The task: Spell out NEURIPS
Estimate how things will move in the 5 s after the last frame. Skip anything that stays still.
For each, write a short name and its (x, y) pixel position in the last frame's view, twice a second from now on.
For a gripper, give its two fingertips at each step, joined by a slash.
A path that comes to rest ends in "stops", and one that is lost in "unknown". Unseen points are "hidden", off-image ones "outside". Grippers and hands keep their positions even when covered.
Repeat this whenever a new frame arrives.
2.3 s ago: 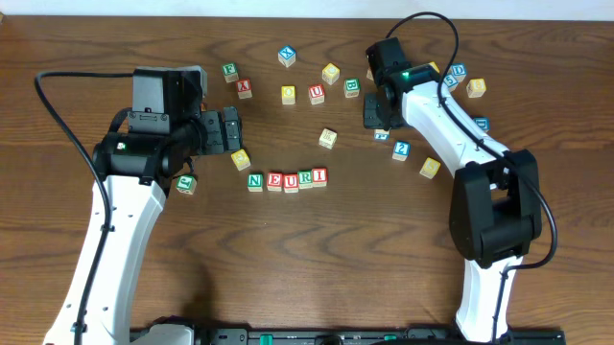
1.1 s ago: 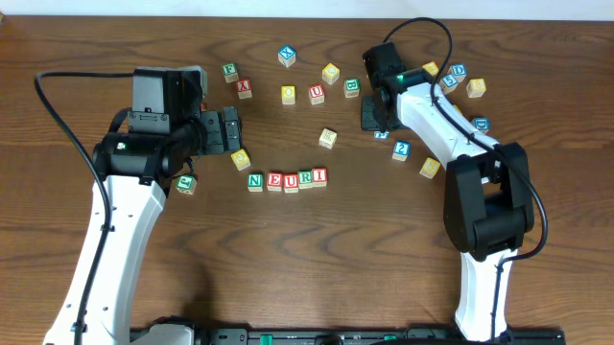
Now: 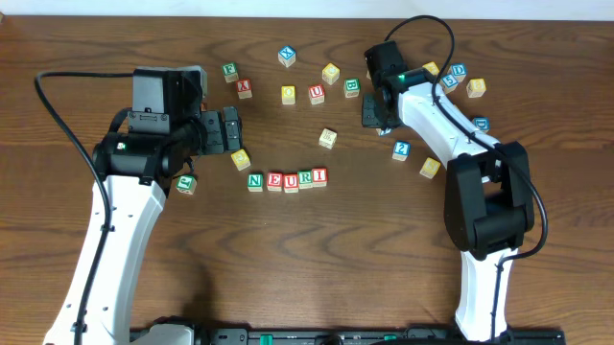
blue letter P block: (383, 127) (383, 125) (383, 123) (386, 128) (391, 138) stops
robot's right gripper: (382, 117)/(382, 117) (380, 112)/(380, 112) (380, 111)/(380, 111) (375, 117)/(375, 117) (374, 116)/(374, 116) (376, 119)/(376, 119) (370, 117)/(392, 116) (373, 130)/(394, 125) (365, 137)/(385, 128) (381, 133)/(400, 124) (382, 139)/(398, 128)

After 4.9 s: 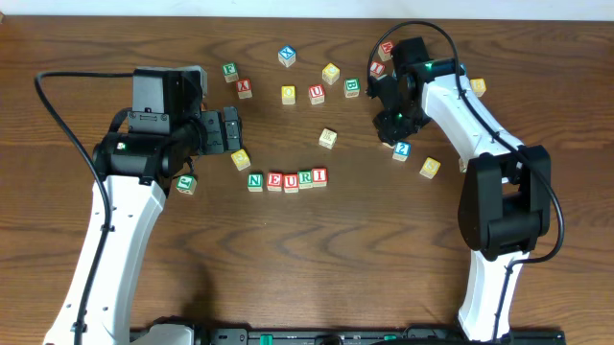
blue letter P block: (391, 138) (391, 138) (391, 138) hidden hidden (388, 141) (383, 142) (375, 142) (361, 144) (359, 146) (365, 147)
robot's right gripper: (383, 138)/(400, 127) (379, 139)/(395, 127) (383, 137)/(399, 125) (383, 143)/(398, 132) (385, 141)/(395, 134) (384, 137)/(395, 132) (375, 139)/(386, 135) (376, 136)/(387, 136) (354, 137)/(365, 141) (361, 139)/(369, 143) (358, 134)/(379, 146)

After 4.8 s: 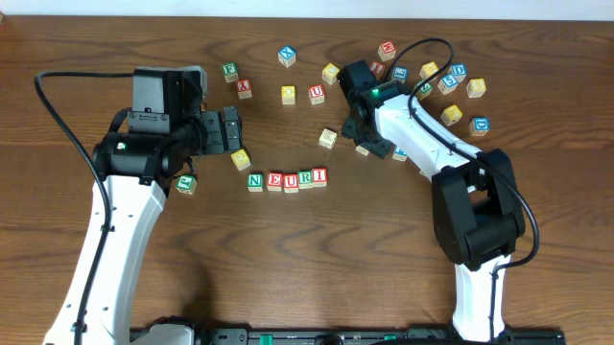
robot's right gripper: (358, 134)/(378, 147) (357, 133)/(378, 144) (347, 123)/(377, 122) (350, 143)/(378, 126) (348, 151)/(372, 131) (352, 151)/(375, 131) (354, 157)/(374, 139) (356, 155)/(371, 141) (357, 156)/(371, 143) (359, 158)/(372, 145) (357, 151)/(371, 139)

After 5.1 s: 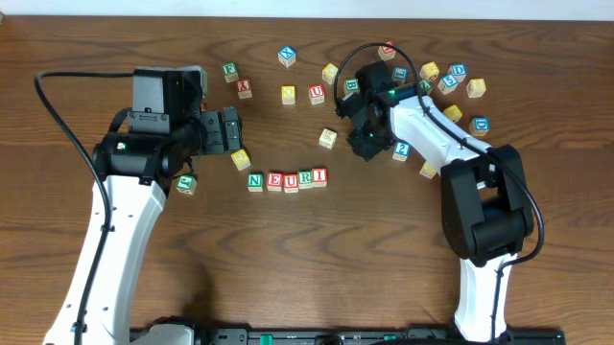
robot's right gripper: (357, 151)/(371, 139) (361, 149)/(369, 142) (363, 150)/(369, 146) (361, 149)/(366, 145) (357, 143)/(364, 141) (346, 155)/(353, 153) (341, 162)/(349, 160) (341, 162)/(348, 160) (332, 161)/(340, 158) stops

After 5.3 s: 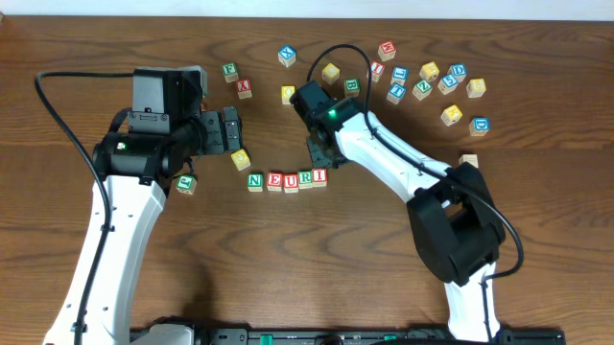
robot's right gripper: (331, 156)/(339, 154) (336, 158)/(344, 157) (340, 171)/(348, 170) (335, 172)/(343, 172) (334, 175)/(342, 174) (335, 176)/(343, 176) (336, 177)/(344, 177) (336, 177)/(344, 177) (331, 176)/(348, 176) (335, 176)/(343, 176) (339, 175)/(341, 175)

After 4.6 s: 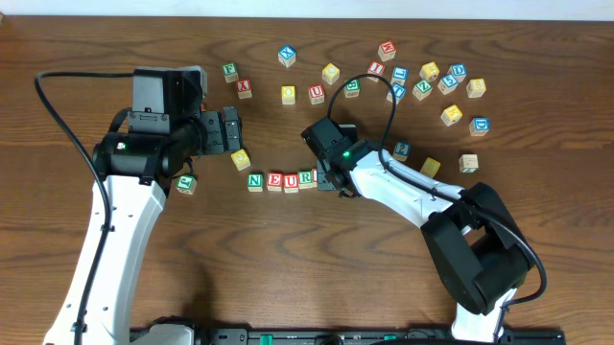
robot's right gripper: (332, 176)/(347, 176) (335, 173)/(344, 173) (333, 174)/(346, 174) (333, 174)/(347, 173) (337, 173)/(343, 173) (329, 174)/(351, 173) (328, 174)/(352, 173) (332, 171)/(355, 171) (333, 147)/(359, 147) (384, 139)/(414, 143) (405, 156)/(434, 161)

